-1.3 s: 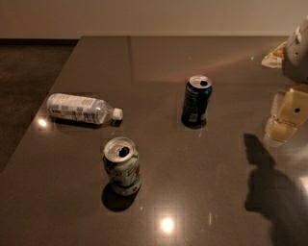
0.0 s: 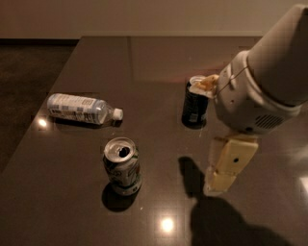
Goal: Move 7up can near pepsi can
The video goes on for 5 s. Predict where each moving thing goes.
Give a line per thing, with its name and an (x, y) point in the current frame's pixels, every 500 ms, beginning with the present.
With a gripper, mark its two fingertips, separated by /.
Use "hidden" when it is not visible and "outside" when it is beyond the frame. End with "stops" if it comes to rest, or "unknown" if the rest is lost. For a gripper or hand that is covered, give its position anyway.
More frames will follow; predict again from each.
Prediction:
green and silver 7up can: (122, 166) (122, 166) (122, 166) (122, 166) (126, 163) (132, 158) (137, 152) (162, 129) (180, 120) (193, 119) (201, 118)
robot gripper with yellow fingers: (210, 193)/(191, 89) (174, 208)/(155, 104) (148, 218)/(131, 116) (140, 215)/(123, 119) (137, 203)/(125, 122) (137, 185)/(130, 126) (137, 168)/(136, 129) (160, 142)/(161, 107) (179, 130)/(181, 99) (191, 127)/(195, 98) (199, 126)/(203, 98)

